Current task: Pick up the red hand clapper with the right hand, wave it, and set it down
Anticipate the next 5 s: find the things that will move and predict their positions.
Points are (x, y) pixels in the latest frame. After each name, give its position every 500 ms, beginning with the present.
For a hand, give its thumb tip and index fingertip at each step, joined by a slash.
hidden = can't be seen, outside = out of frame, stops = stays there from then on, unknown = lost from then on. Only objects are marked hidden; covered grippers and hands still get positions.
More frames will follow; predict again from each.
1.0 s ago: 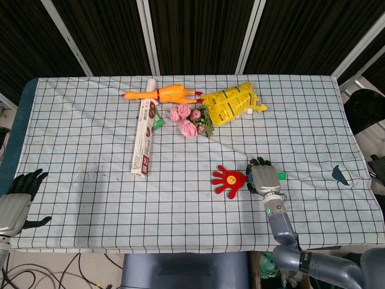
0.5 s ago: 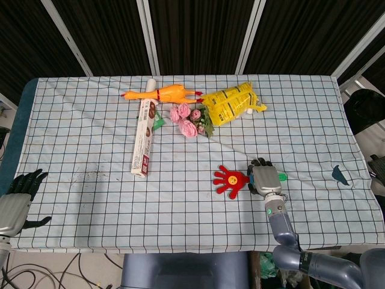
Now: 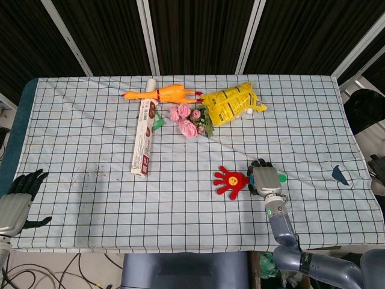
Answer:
red hand clapper with green handle: (248, 181) (244, 178) (245, 175) (234, 171) (230, 155) (237, 171) (231, 171) (228, 166) (245, 177) (227, 168) (226, 161)
right robot hand: (251, 182)/(249, 175) (246, 181)/(245, 173) (246, 178)/(245, 171) (235, 176)/(236, 168) (231, 163)/(234, 154) (237, 177)/(238, 168) (233, 176)/(234, 168) (230, 172)/(231, 163) (244, 181)/(243, 172) (229, 174)/(230, 165) (229, 168)/(230, 158)

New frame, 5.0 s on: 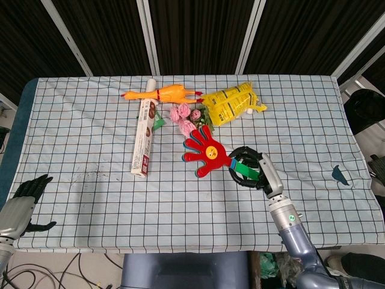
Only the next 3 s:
red hand clapper with green handle: (226, 161) (248, 179) (243, 181) (245, 182) (250, 186) stops
left robot hand: (56, 223)/(52, 178) (57, 223)/(53, 178) (57, 223)/(53, 178) (56, 223)/(53, 178) (55, 223)/(52, 178) (52, 221)/(49, 177) (48, 219)/(44, 175)
right robot hand: (229, 168)/(230, 158) (247, 184)/(245, 175) (242, 185)/(241, 177) (245, 186)/(244, 178) (255, 192)/(254, 171) (279, 202)/(280, 161) (307, 209)/(308, 166)

